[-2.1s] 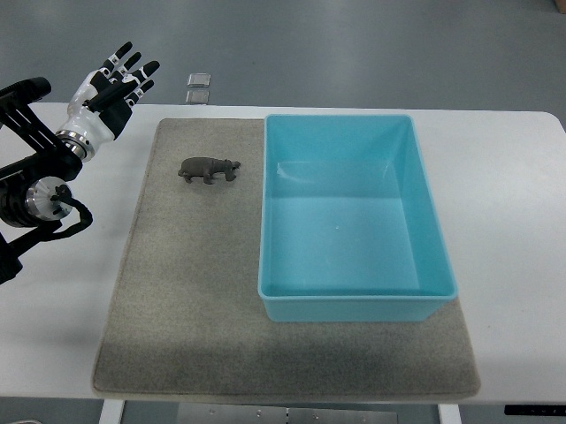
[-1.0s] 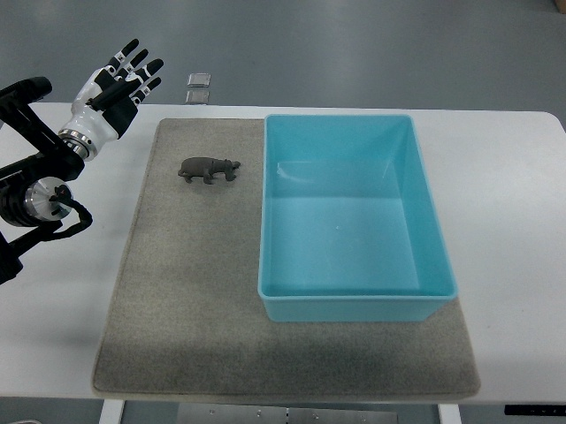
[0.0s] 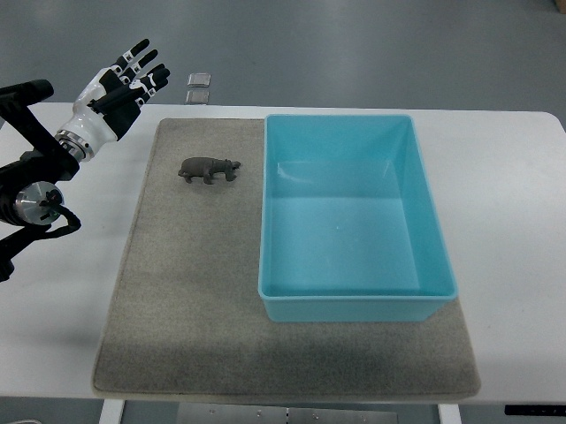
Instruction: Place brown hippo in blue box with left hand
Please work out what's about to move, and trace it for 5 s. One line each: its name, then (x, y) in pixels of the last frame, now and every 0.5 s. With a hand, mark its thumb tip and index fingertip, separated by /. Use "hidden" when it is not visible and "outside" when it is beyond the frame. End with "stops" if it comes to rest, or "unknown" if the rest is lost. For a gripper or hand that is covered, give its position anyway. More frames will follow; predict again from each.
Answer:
black and white robot hand: (144, 90)/(147, 42) (193, 100)/(179, 48) (203, 134)/(201, 66) (191, 161)/(205, 90) (182, 163)/(199, 95) (183, 168)/(203, 105) (189, 174)/(211, 118) (201, 182)/(225, 130) (205, 180)/(225, 135) (205, 178)/(225, 140) (203, 177)/(221, 147)

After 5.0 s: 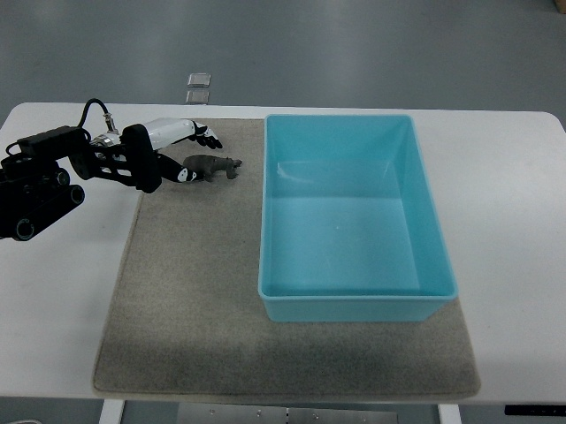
brown toy hippo: (210, 165) (209, 166) (209, 168) (214, 148) (222, 115) (231, 81) (284, 104) (324, 147) (343, 189) (341, 208) (340, 225)
black and white robot hand: (203, 177)/(221, 147) (202, 179)/(219, 153) (201, 181)/(216, 160) (206, 160)/(221, 141) (215, 127)/(230, 106) (225, 94)/(240, 71) (274, 118)/(294, 95) (312, 159)/(335, 139) (332, 198)/(355, 181) (329, 216)/(353, 201) (324, 222)/(361, 196)

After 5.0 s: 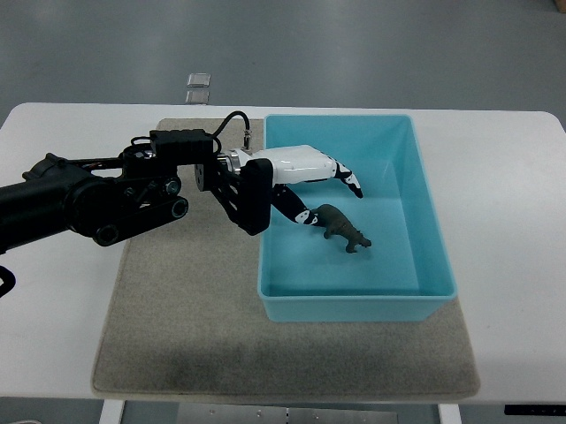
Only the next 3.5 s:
black and white robot hand: (324, 222)/(361, 196) (318, 199)/(363, 143) (301, 135)/(320, 50) (257, 75)/(246, 1) (210, 40)/(177, 0) (172, 26)/(129, 0) (165, 42)/(125, 19) (165, 58)/(127, 40)

